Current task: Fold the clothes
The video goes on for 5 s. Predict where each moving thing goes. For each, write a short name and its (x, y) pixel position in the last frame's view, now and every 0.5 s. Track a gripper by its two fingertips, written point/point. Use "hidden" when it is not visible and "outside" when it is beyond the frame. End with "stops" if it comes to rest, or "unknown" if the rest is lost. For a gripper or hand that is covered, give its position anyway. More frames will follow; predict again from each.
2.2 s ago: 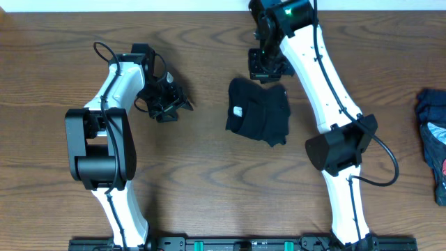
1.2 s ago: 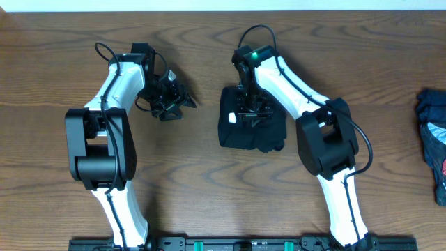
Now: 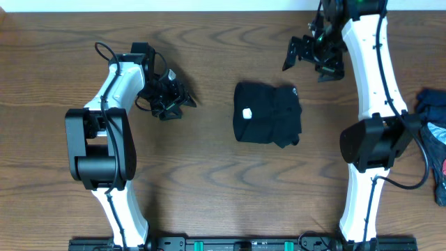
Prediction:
folded black garment: (268, 114) (269, 114) (259, 119) (258, 119) (253, 119) (246, 120) (246, 120) (250, 120) (255, 119) (273, 110) (322, 83)
robot's left gripper: (181, 115)/(195, 105) (181, 115)/(195, 105) (181, 115)/(195, 105) (181, 115)/(195, 105) (181, 115)/(195, 106) (183, 118)/(197, 109) (211, 125)/(223, 121) (220, 131)/(226, 129) (233, 130)/(239, 128) (236, 130)/(244, 127) (235, 128)/(239, 126)
robot's right gripper: (284, 70)/(316, 80) (295, 109)/(324, 121) (276, 106)/(294, 117) (271, 111)/(285, 120) (270, 112)/(280, 120) (261, 112)/(269, 119) (262, 114)/(269, 120) (262, 115)/(268, 122) (266, 123)/(267, 123) (285, 111)/(286, 112) (328, 71)/(331, 72)

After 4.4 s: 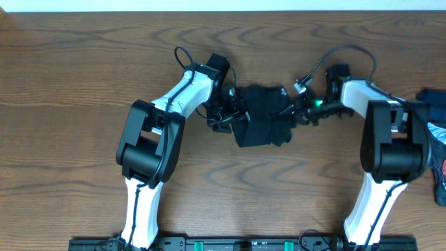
folded black garment: (263, 116) (312, 88) (369, 81) (425, 100) hidden hidden (440, 141) (440, 148) stops
robot's left gripper: (233, 130)/(249, 124) (235, 128)/(239, 127) stops
robot's right gripper: (279, 116)/(280, 117) (315, 79)/(317, 79) (394, 79)/(397, 80) outside outside outside outside outside outside outside outside

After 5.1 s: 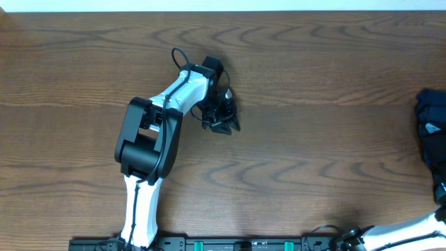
robot's left gripper: (231, 132)/(239, 129) (232, 132)/(239, 129) (232, 131)/(239, 129) (232, 131)/(239, 129) (232, 131)/(243, 127) (231, 130)/(242, 126) (157, 79)/(169, 73) (113, 73)/(131, 67) (85, 122)/(107, 118) (70, 137)/(117, 130) (69, 137)/(120, 130)
robot's right gripper: outside outside outside outside outside outside outside outside (439, 72)/outside (434, 85)/outside (434, 85)/outside

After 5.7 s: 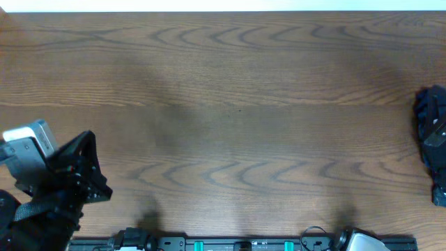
robot's left gripper: (87, 126)/(88, 126) (52, 128)/(54, 128) (88, 154)/(89, 154) (109, 150)/(110, 150) (135, 148)/(136, 147) (141, 151)/(142, 151) (125, 153)/(147, 150) (118, 154)/(153, 148) stops
robot's right gripper: (434, 85)/outside (434, 85)/outside (433, 85)/outside (433, 85)/outside (433, 85)/outside (433, 85)/outside (433, 85)/outside (433, 85)/outside (433, 85)/outside (437, 84)/outside outside

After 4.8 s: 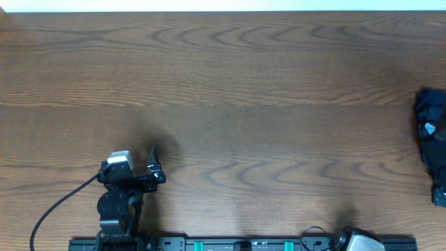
robot's right gripper: outside (374, 132)/(432, 128) (317, 148)/(356, 137) (308, 149)/(344, 137) stops

